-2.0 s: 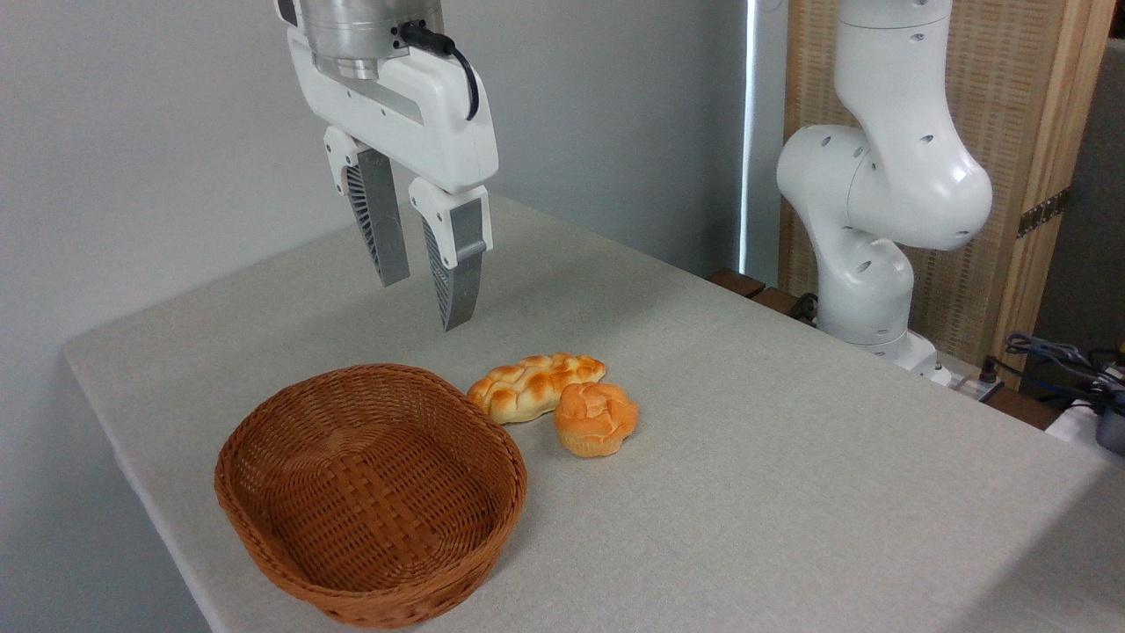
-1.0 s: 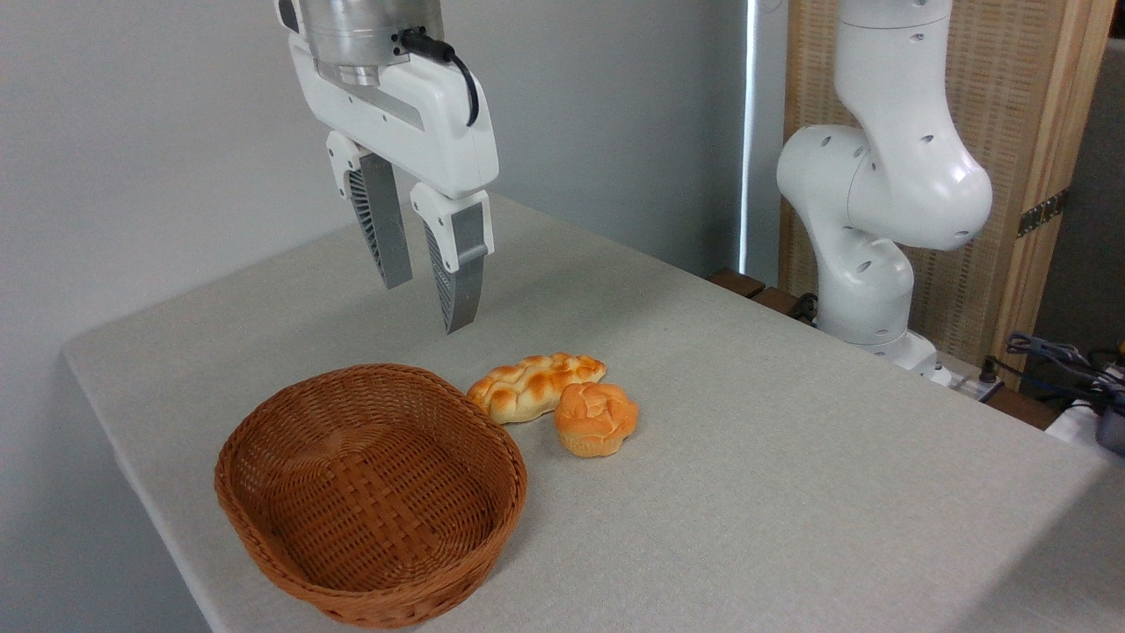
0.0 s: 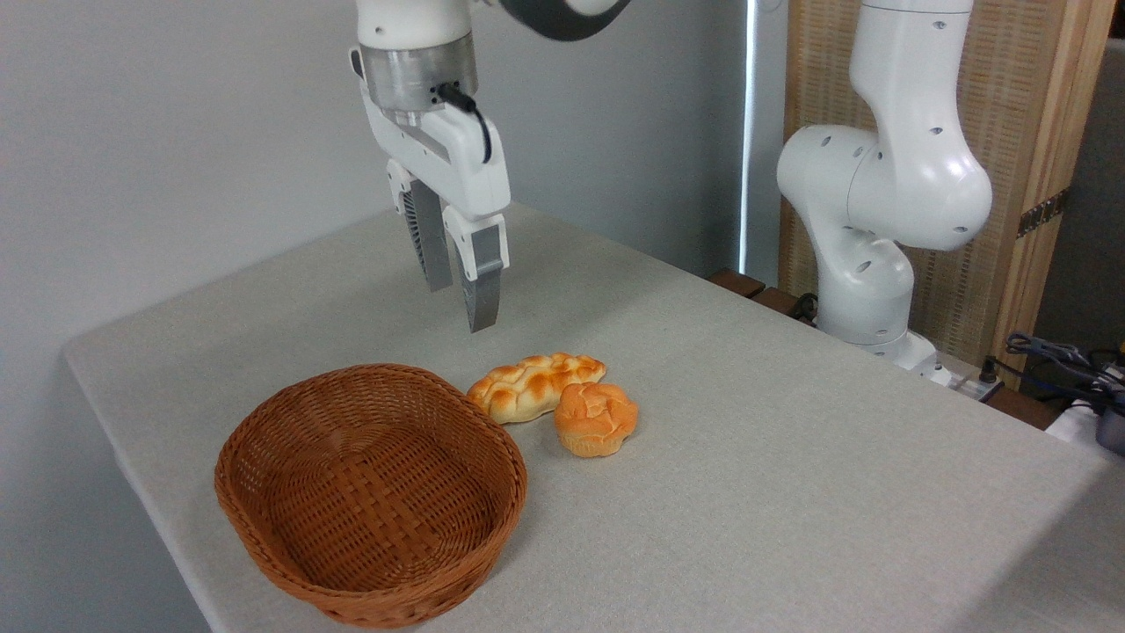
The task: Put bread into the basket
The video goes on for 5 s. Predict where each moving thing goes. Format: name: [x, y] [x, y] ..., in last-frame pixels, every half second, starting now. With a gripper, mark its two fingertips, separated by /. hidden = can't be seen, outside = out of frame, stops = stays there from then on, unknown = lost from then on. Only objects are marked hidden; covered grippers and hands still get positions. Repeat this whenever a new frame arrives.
braided bread loaf: [529, 390] [529, 390] [529, 390] [529, 390] [529, 390] [529, 390] [526, 389] [533, 385] [552, 370] [534, 345] [460, 346]
robot gripper: [441, 287]/[482, 327] [466, 316]/[505, 356] [490, 339]/[526, 379] [504, 356]/[535, 396] [509, 364]/[536, 405] [510, 368]/[536, 408] [517, 378]/[529, 399] [524, 375]/[538, 394] [544, 361]/[557, 379] [526, 338]/[537, 355] [455, 339]/[464, 357]

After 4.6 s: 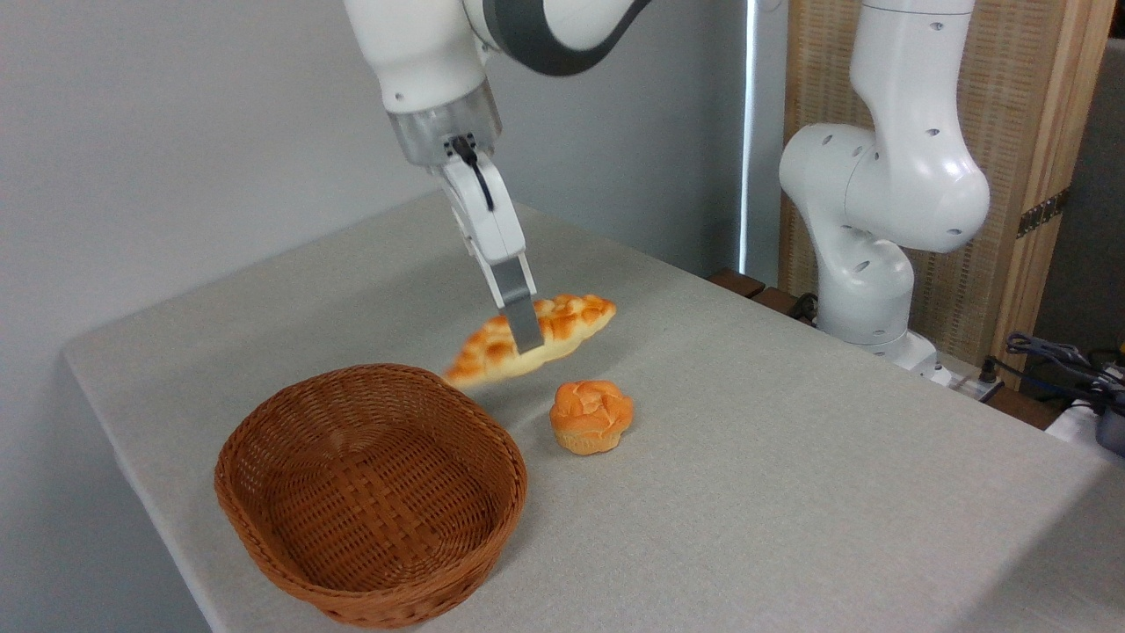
braided bread loaf: [529, 339] [443, 348] [357, 356] [290, 366] [307, 391] [347, 439] stops
robot gripper: [520, 332]/[531, 350] [439, 340]/[447, 359] [357, 349]/[364, 368] [294, 359]/[299, 379] [306, 375]/[313, 397] [329, 375]/[340, 406] [324, 374]/[341, 411] [307, 356]/[343, 401] [341, 334]/[399, 377] [394, 325]/[459, 366] [421, 327]/[479, 369]

